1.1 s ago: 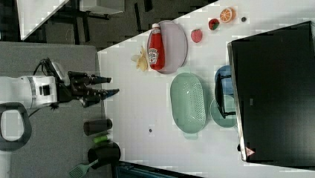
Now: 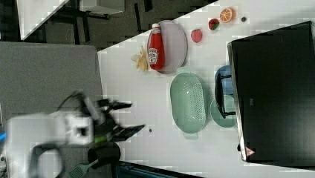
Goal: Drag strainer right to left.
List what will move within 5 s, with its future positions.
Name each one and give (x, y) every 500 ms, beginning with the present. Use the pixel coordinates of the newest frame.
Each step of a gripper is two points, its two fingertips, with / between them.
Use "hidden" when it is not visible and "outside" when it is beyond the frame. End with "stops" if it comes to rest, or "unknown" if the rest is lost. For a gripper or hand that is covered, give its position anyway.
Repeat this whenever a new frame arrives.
green oval strainer: (189, 103) (189, 103) (188, 103) (184, 102) (181, 101) (170, 104) (159, 108) (152, 106) (144, 107) (135, 109) (127, 112)
black robot gripper: (132, 105)/(145, 126) (158, 98)/(166, 119) (178, 94)/(182, 115) (177, 95)/(181, 115) (177, 97)/(180, 115) (167, 99)/(170, 117) (157, 102)/(159, 119) (152, 99)/(154, 116) (144, 100)/(146, 116) (134, 102)/(136, 118) (126, 104)/(127, 119)

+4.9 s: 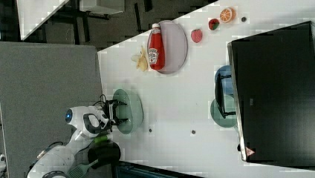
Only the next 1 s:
black robot gripper: (127, 104)/(128, 119) (113, 102)/(116, 118) (97, 99)/(101, 117)

